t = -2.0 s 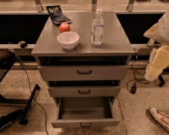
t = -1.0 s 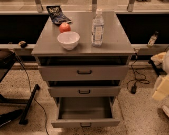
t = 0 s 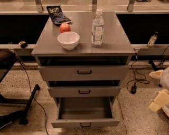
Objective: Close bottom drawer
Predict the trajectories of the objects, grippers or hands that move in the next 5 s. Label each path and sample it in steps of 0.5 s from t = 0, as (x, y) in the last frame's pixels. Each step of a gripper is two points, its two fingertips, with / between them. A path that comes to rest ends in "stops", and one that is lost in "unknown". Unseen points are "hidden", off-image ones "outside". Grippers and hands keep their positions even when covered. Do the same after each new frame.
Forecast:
white robot gripper with yellow fingers: (149, 74)/(149, 111) (143, 91)/(142, 126) (140, 96)/(139, 131) (137, 99)/(137, 133) (133, 102)/(136, 134) (128, 102)/(131, 134) (119, 104)/(120, 134) (118, 106)/(118, 134) (116, 107)/(116, 134) (113, 109)/(115, 134) (111, 110)/(114, 134)

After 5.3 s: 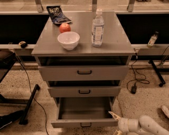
gray drawer with black handle: (85, 113) (85, 113) (85, 113) (85, 113) (85, 113) (85, 112) (85, 111) (85, 110) (85, 110) (85, 109) (85, 106)
white robot gripper with yellow fingers: (109, 112)/(113, 134) (106, 120)/(107, 134) (105, 126)/(105, 133) (104, 128)/(104, 130) (102, 126)/(102, 128) (100, 126)/(100, 127) (99, 125)/(98, 126) (97, 124)/(97, 125) (97, 124)/(97, 125) (95, 122)/(95, 123) (93, 117)/(93, 119)

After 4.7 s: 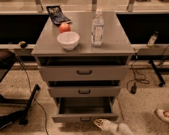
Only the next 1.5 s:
gray drawer with black handle: (85, 108) (85, 104) (85, 102) (85, 100)
white robot gripper with yellow fingers: (94, 121)/(94, 122) (92, 116)/(92, 117) (91, 112)/(91, 113) (91, 109)/(91, 111)

